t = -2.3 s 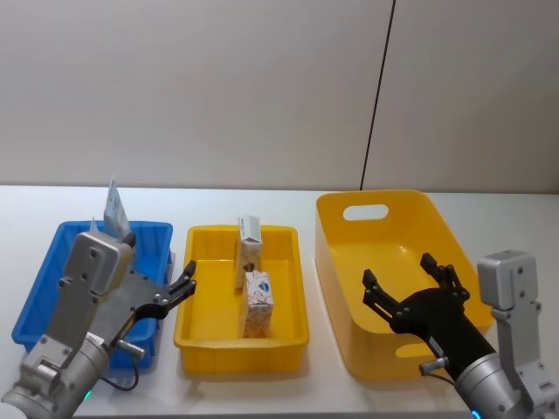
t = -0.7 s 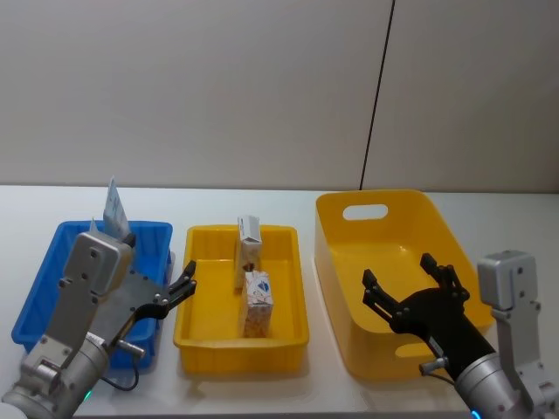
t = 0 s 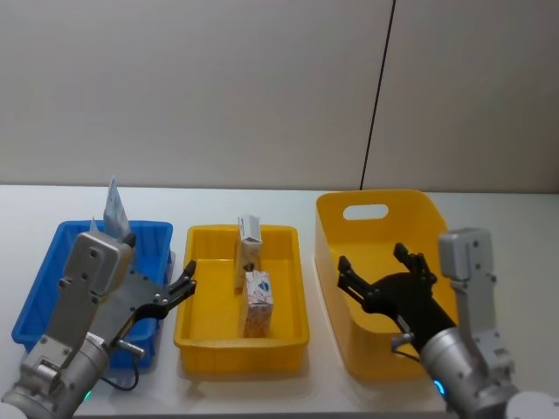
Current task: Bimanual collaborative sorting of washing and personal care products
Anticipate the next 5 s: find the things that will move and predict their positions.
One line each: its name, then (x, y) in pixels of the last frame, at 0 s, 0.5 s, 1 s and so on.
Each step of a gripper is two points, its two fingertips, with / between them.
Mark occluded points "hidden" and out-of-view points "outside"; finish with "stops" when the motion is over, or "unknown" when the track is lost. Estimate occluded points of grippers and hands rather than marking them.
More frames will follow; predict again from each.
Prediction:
pink and white patterned soap box: (257, 305) (257, 305) (257, 305) (257, 305) (257, 305) (255, 304) (248, 301) (248, 295) (257, 270) (268, 235) (309, 208)
robot's right gripper: (341, 260)/(395, 246) (306, 249)/(359, 239) (275, 251)/(328, 245) (246, 264)/(299, 261) (230, 279)/(282, 277) (223, 290)/(274, 289) (212, 291)/(250, 290) (229, 290)/(248, 289) (235, 261)/(255, 260) (249, 223)/(270, 220) (292, 187)/(315, 184)

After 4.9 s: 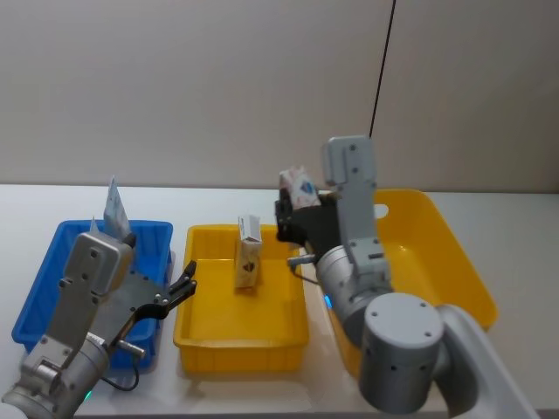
pink and white patterned soap box: (300, 206) (343, 215) (380, 231) (393, 270) (405, 310) (411, 326) stops
robot's left gripper: (135, 238)/(192, 266) (135, 238)/(192, 266) (135, 238)/(192, 266) (135, 238)/(192, 266) (135, 238)/(192, 266) (135, 238)/(192, 266) (132, 237)/(189, 265) (106, 229)/(165, 251) (70, 225)/(131, 239) (59, 238)/(119, 246) (62, 256)/(120, 259)
robot's right gripper: (284, 192)/(306, 189) (333, 183)/(355, 179) (368, 213)/(390, 211) (373, 236)/(404, 234) (364, 237)/(418, 232) (361, 229)/(417, 218) (359, 226)/(416, 213) stops

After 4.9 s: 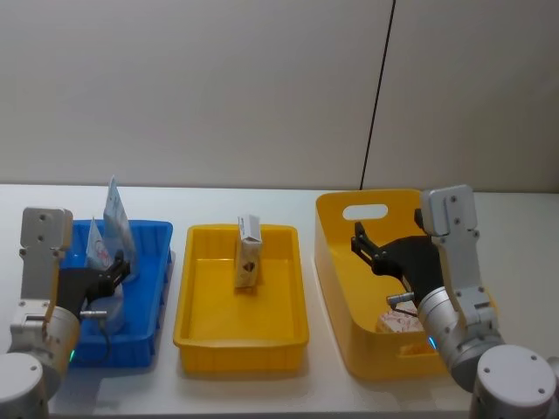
light blue and white cream tube: (104, 281) (104, 281) (104, 278) (101, 270) (99, 246) (114, 223) (168, 204) (221, 184) (251, 175) (264, 174) (272, 173)
robot's left gripper: (61, 252)/(119, 256) (74, 261)/(122, 262) (89, 261)/(116, 261) (89, 251)/(111, 252) (86, 223)/(105, 225) (100, 200)/(117, 202) (149, 176)/(166, 180) (221, 157)/(236, 164) (260, 149)/(274, 157) (272, 147)/(286, 155) (275, 146)/(289, 154)
robot's right gripper: (358, 226)/(415, 212) (358, 226)/(415, 212) (358, 226)/(415, 212) (358, 226)/(415, 212) (358, 226)/(415, 212) (358, 226)/(415, 212) (358, 226)/(415, 212) (358, 226)/(415, 212) (354, 227)/(411, 211) (327, 233)/(382, 210) (301, 232)/(353, 202)

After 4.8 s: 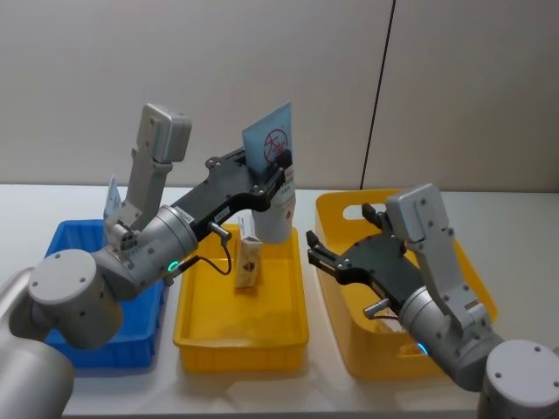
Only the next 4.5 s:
light blue and white cream tube: (272, 173) (273, 174) (273, 175) (273, 176) (275, 173) (285, 171) (328, 166) (396, 171) (403, 266) (376, 271)
robot's left gripper: (274, 146)/(288, 155) (275, 146)/(290, 154) (276, 146)/(290, 154) (276, 146)/(290, 154) (276, 146)/(290, 154) (269, 140)/(300, 158) (261, 137)/(307, 164) stops
robot's right gripper: (309, 235)/(362, 207) (293, 228)/(344, 196) (280, 217)/(329, 187) (264, 210)/(307, 185) (261, 200)/(283, 188) (274, 192)/(283, 188) (318, 184)/(326, 181) (380, 187)/(395, 185) (418, 203)/(460, 200) (429, 210)/(483, 208)

